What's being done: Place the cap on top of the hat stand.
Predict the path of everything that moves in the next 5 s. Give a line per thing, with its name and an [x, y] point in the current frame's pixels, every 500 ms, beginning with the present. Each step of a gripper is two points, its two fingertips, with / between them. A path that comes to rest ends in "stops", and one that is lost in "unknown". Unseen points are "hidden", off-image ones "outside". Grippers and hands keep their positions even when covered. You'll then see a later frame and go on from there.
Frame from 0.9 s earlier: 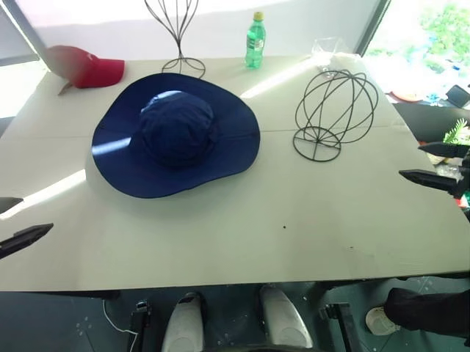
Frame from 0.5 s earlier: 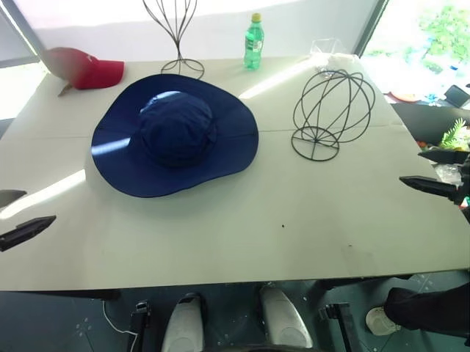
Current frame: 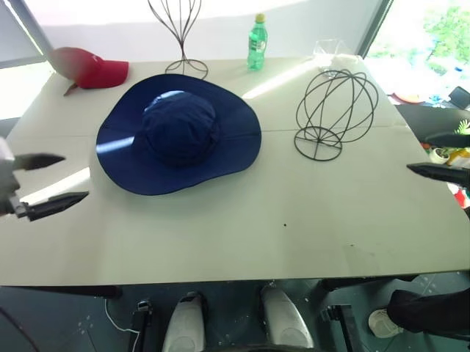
navy wide-brim hat: [177, 134] [177, 134] [181, 130] [185, 125] [178, 109] [248, 73] [227, 51] [238, 49] [318, 36] [391, 45] [355, 111]
left gripper: [66, 158]/[90, 193] [149, 173]/[150, 214] [158, 167]/[158, 192] [167, 162]/[167, 170] [153, 128]/[155, 133] [195, 26]/[198, 32] [189, 0]/[192, 0] [191, 0]/[194, 0] [267, 0]/[270, 0] [346, 4]/[349, 10] [316, 102]/[316, 107]
right gripper: [422, 139]/[406, 166] [443, 116]/[422, 150] [455, 117]/[433, 149] [466, 117]/[444, 149] [469, 114]/[455, 145] outside outside outside outside outside outside

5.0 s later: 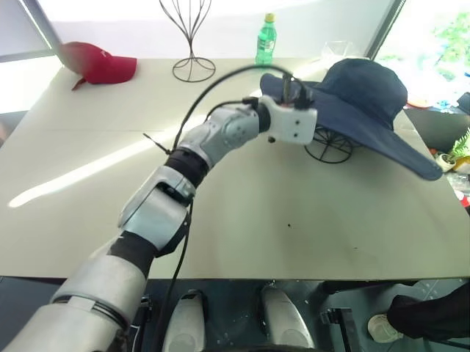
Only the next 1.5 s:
navy wide-brim hat: [355, 111] [347, 131] [343, 133] [342, 133]
left gripper: [316, 102]/[316, 107] [297, 147]/[296, 152] [301, 146]/[289, 168] [259, 131]/[255, 165]

